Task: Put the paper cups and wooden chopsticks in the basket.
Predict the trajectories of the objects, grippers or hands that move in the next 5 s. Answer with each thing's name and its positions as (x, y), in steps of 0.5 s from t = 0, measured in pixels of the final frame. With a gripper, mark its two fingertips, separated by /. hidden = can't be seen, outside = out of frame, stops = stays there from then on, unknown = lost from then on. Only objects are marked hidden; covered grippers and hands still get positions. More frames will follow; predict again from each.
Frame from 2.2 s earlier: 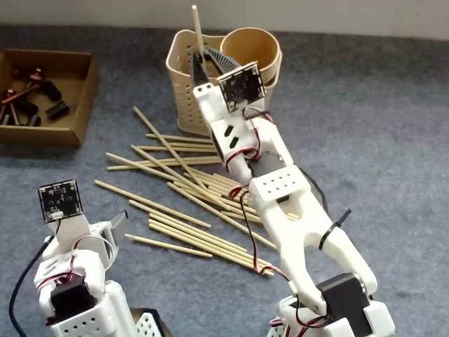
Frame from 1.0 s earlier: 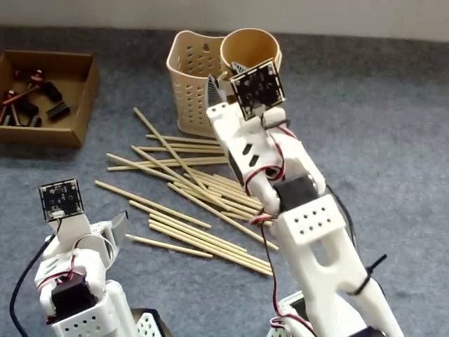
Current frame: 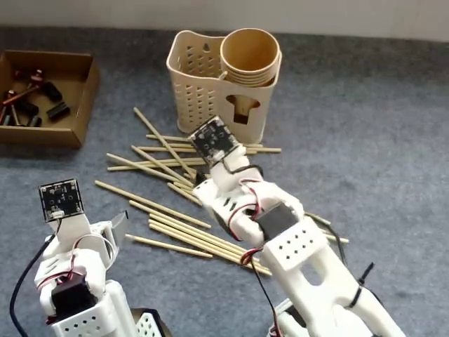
wooden chopstick: (222, 216) (222, 216) (222, 216) (217, 227) (216, 232) (217, 234) (220, 231) (224, 207) (206, 162) (194, 108) (195, 63)
right gripper: (198, 174)/(219, 166) (194, 213)/(212, 202) (199, 220)/(215, 209) (201, 223)/(214, 215) (204, 226)/(212, 221) (206, 229)/(212, 225) (210, 225)/(215, 221) (214, 199)/(220, 196) (199, 154)/(206, 151) (188, 100)/(197, 98) (191, 55)/(200, 53)

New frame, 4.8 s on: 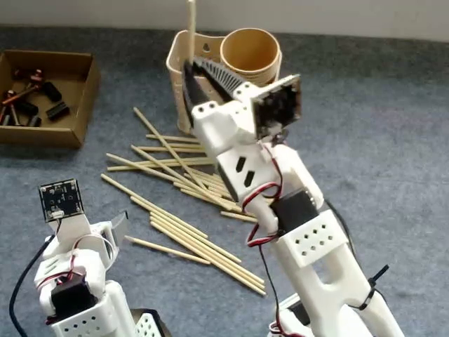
wooden chopstick: (192, 66) (201, 58) (211, 51) (216, 50) (208, 75) (203, 91) stops
left gripper: (90, 229)/(114, 223) (90, 229)/(114, 223) (90, 229)/(114, 223) (90, 229)/(114, 223) (90, 229)/(114, 223) (90, 229)/(114, 223) (90, 229)/(114, 223) (85, 226)/(98, 221) (86, 222)/(95, 222) (106, 224)/(117, 232) (124, 227)/(132, 240)
right gripper: (187, 61)/(196, 59) (197, 46)/(206, 45) (207, 31)/(217, 31) (215, 22)/(226, 21) (211, 36)/(232, 27) (216, 67)/(237, 57) (234, 125)/(242, 122) (267, 148)/(272, 148) (275, 150)/(280, 149) stops

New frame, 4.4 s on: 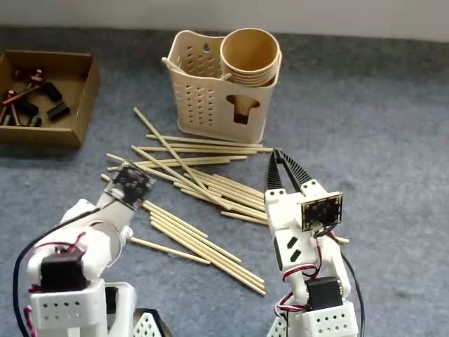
wooden chopstick: (152, 245) (152, 245) (152, 245) (152, 245) (148, 251) (138, 265) (130, 254) (123, 200) (123, 138) (138, 87) (152, 36)
left gripper: (102, 223)/(114, 230) (120, 227)/(129, 238) (138, 230)/(144, 246) (150, 234)/(154, 253) (152, 244)/(155, 258) (149, 259)/(151, 265) (141, 248)/(143, 253) (130, 193)/(134, 197) (125, 129)/(132, 131) (133, 74)/(140, 74) (140, 19)/(149, 18)

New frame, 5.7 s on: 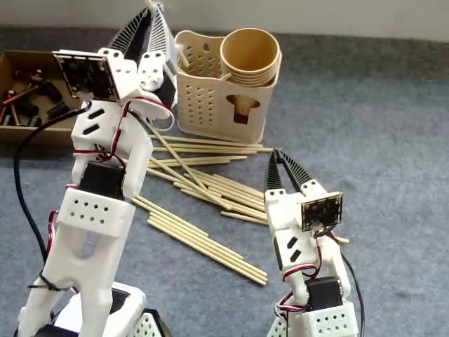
wooden chopstick: (159, 20) (177, 33) (188, 66) (191, 85) (205, 95) stops
wooden chopstick: (208, 244) (208, 244) (208, 244) (208, 244) (208, 244) (208, 244) (208, 244) (208, 244) (208, 243) (208, 239) (208, 235)
left gripper: (149, 8)/(157, 6) (166, 23)/(173, 22) (169, 37)/(182, 38) (157, 46)/(175, 46) (135, 88)/(155, 93) (133, 154)/(149, 167) (175, 201)/(181, 220) (188, 223)/(191, 238) (196, 234)/(197, 247) (198, 233)/(199, 243) (201, 231)/(202, 239)
right gripper: (274, 150)/(279, 149) (274, 150)/(279, 149) (274, 150)/(279, 149) (276, 149)/(281, 148) (292, 147)/(296, 147) (297, 147)/(302, 147) (328, 148)/(333, 148) stops

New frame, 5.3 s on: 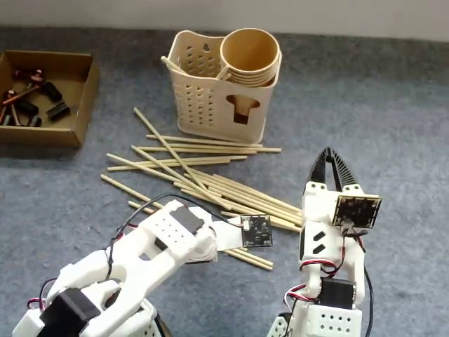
wooden chopstick: (208, 232) (206, 232) (202, 217) (195, 182) (187, 141) (180, 98) (175, 81) (193, 42) (186, 34) (180, 26) (185, 57)
left gripper: (202, 230)/(203, 236) (200, 230)/(201, 236) (196, 215)/(198, 221) (191, 181)/(196, 186) (183, 137)/(191, 140) (175, 92)/(185, 92) (168, 70)/(178, 72) (190, 29)/(200, 30) (180, 21)/(189, 20) (169, 12)/(178, 10) (171, 29)/(186, 30)
right gripper: (326, 148)/(330, 147) (326, 148)/(330, 147) (326, 148)/(330, 147) (326, 148)/(330, 147) (323, 148)/(328, 147) (320, 147)/(324, 147) (320, 147)/(324, 147) (320, 147)/(324, 147) (317, 147)/(321, 147) stops

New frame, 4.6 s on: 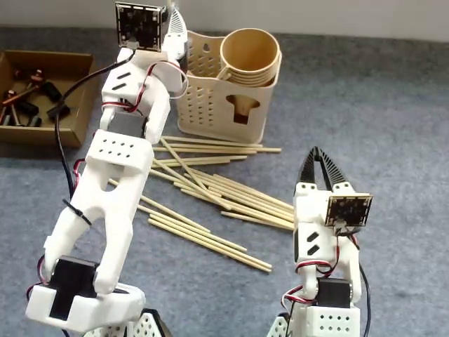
wooden chopstick: (178, 25) (187, 65) (192, 85) stops
wooden chopstick: (210, 241) (210, 241) (210, 241) (210, 241) (210, 241) (210, 241) (210, 241) (210, 241) (210, 241) (214, 230) (214, 229)
wooden chopstick: (210, 246) (210, 246) (210, 246) (210, 246) (210, 246) (210, 246) (210, 246) (210, 246) (210, 246) (214, 234) (213, 234)
left gripper: (167, 10)/(175, 8) (172, 34)/(189, 35) (159, 35)/(181, 39) (155, 87)/(176, 94) (165, 142)/(183, 153) (186, 194)/(198, 211) (195, 222)/(203, 241) (199, 228)/(206, 247) (206, 230)/(210, 248) (210, 226)/(212, 237) (210, 227)/(212, 236)
right gripper: (314, 147)/(318, 147) (314, 147)/(318, 147) (314, 147)/(318, 147) (314, 147)/(318, 147) (314, 147)/(318, 147) (319, 148)/(323, 147) (329, 148)/(333, 148) stops

